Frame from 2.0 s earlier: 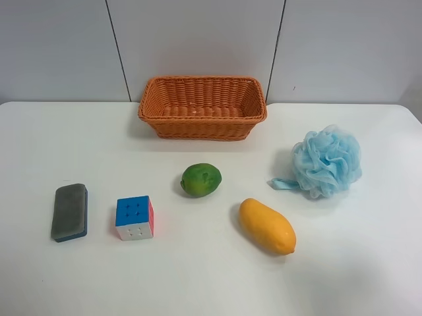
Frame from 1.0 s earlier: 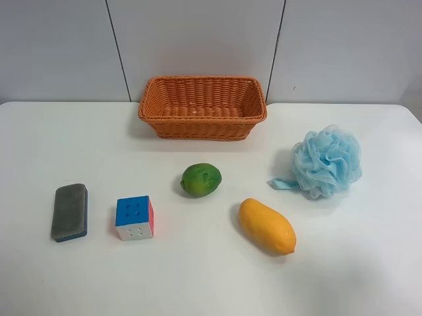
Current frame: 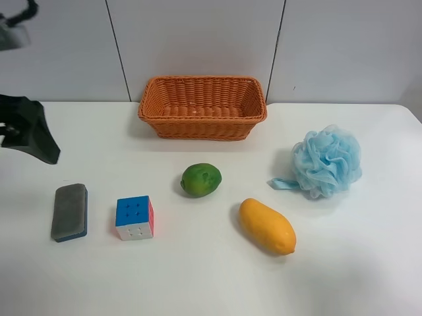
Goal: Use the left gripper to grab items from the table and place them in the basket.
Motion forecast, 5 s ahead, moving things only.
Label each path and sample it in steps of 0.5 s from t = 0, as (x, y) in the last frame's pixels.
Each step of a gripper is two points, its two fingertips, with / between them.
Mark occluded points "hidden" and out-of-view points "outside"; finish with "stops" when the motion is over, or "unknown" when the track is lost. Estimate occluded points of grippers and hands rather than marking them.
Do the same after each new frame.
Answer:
puzzle cube: (134, 218) (134, 218) (134, 218) (134, 218) (133, 218) (134, 213) (131, 198) (129, 147) (155, 92) (182, 86) (189, 91)
black robot gripper: (0, 167)/(55, 164) (64, 191)/(133, 188) (90, 207)/(152, 201) (100, 214)/(152, 210) (109, 221)/(152, 218) (114, 219)/(153, 216) (111, 204)/(153, 201) (107, 151)/(152, 151) (135, 91)/(176, 97) (166, 83)/(199, 89) (174, 88)/(203, 93)

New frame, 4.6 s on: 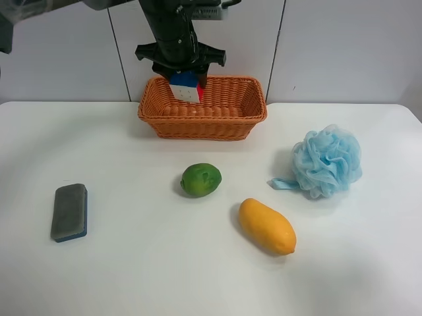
puzzle cube: (187, 86) (190, 92) (201, 98) (213, 104) stops
black robot gripper: (171, 82)/(203, 88) (174, 89)/(203, 94) (169, 87)/(206, 88) (164, 84)/(209, 82) (120, 53)/(175, 52) (47, 78)/(114, 84) (0, 126)/(67, 126) outside outside outside outside

